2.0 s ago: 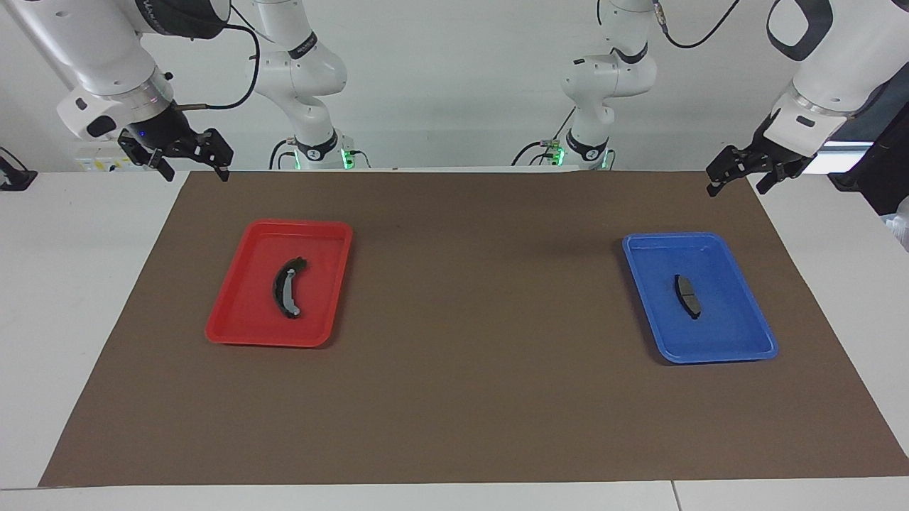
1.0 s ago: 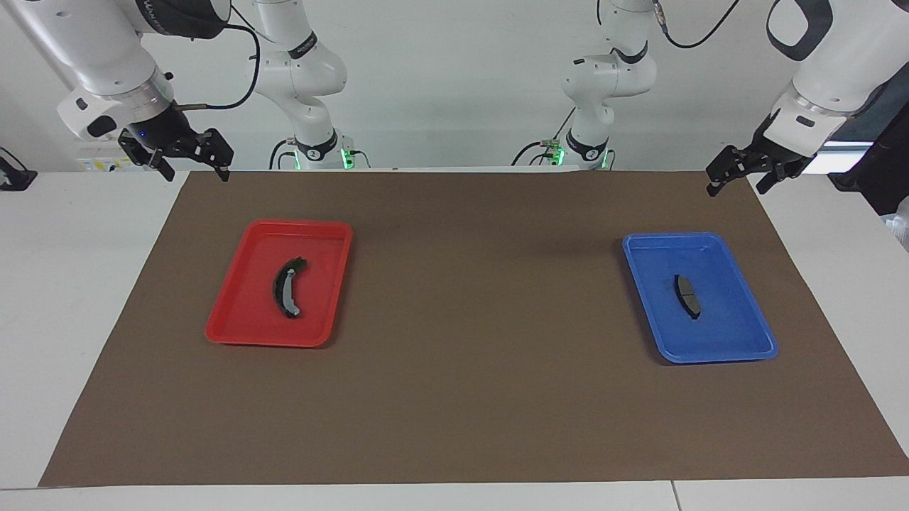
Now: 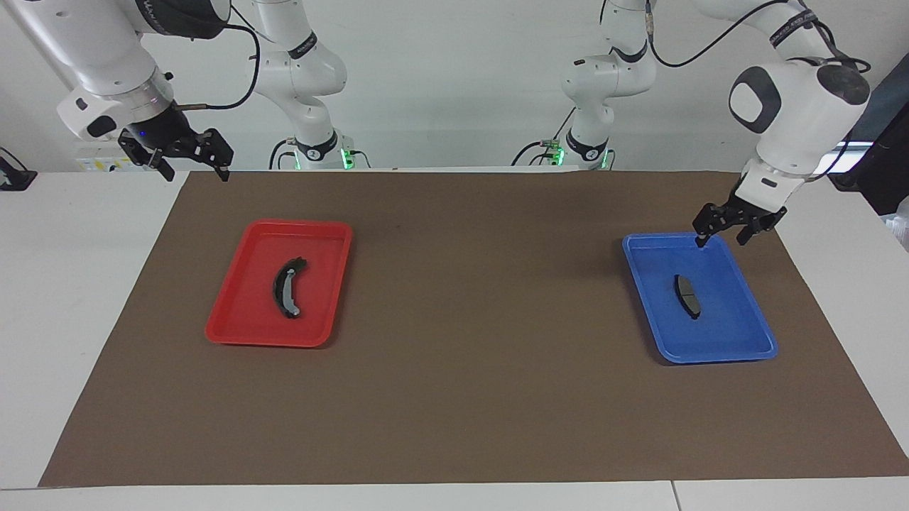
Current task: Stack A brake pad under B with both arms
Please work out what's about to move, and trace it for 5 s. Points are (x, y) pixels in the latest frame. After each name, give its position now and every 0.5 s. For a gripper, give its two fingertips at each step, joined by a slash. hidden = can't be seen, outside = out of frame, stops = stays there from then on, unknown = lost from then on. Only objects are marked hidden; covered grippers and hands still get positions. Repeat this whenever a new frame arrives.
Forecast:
small dark brake pad: (687, 295) (687, 295) (687, 295) (687, 295) (689, 290) (648, 288) (543, 285) (500, 292) (489, 294) stops
right gripper: (700, 246)/(741, 244) (679, 290)/(716, 291) (678, 294)/(711, 294) (679, 293)/(696, 293) (680, 286)/(696, 286) (639, 284)/(655, 284) (535, 280)/(552, 280) (492, 286)/(510, 286) (474, 289)/(505, 290) (498, 288)/(541, 288) (591, 276)/(638, 275)

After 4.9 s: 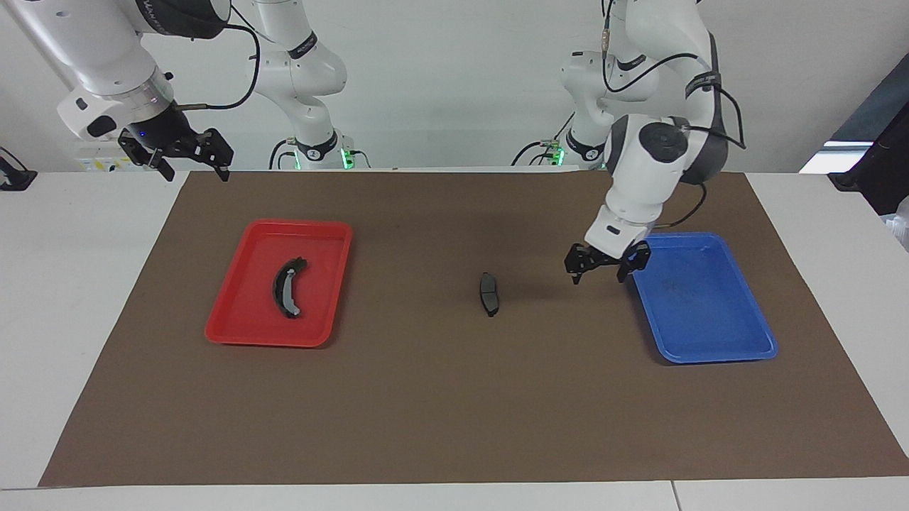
curved black and grey brake pad: (288, 287) (288, 287) (288, 287) (288, 287) (288, 286) (308, 283) (421, 271) (479, 277) (491, 285) stops
left gripper: (170, 180)/(226, 180) (196, 203)/(249, 201) (244, 259)/(290, 255) (260, 287)/(299, 284) (269, 290)/(295, 287) (296, 286)/(311, 283) (408, 273)/(425, 270) (466, 282)/(483, 279) (478, 289)/(495, 286) (477, 293)/(494, 289) (467, 291)/(507, 283)
right gripper: (575, 282)/(622, 281) (655, 252)/(703, 251) (702, 226)/(750, 223) (717, 213)/(766, 212) stops

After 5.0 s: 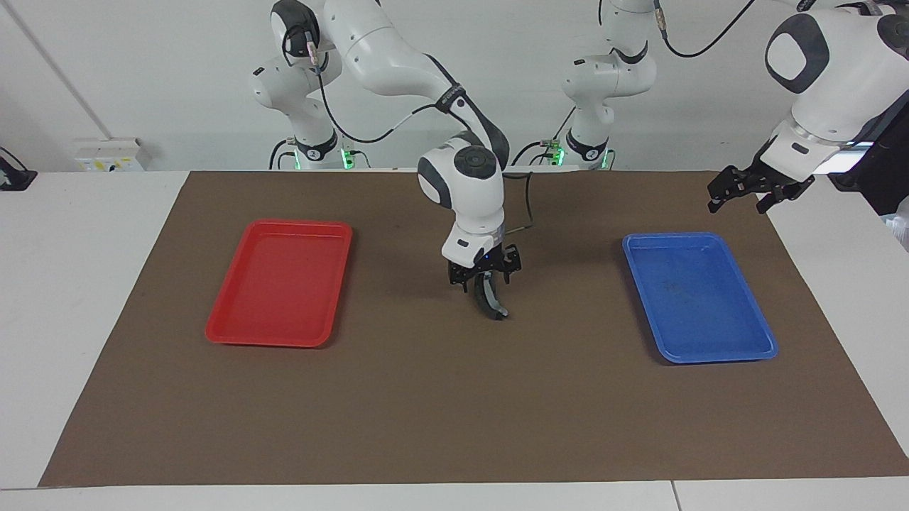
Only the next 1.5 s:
left gripper: (466, 291)/(508, 282) (321, 236)/(374, 235) (196, 175)/(251, 174) (170, 177)/(224, 177)

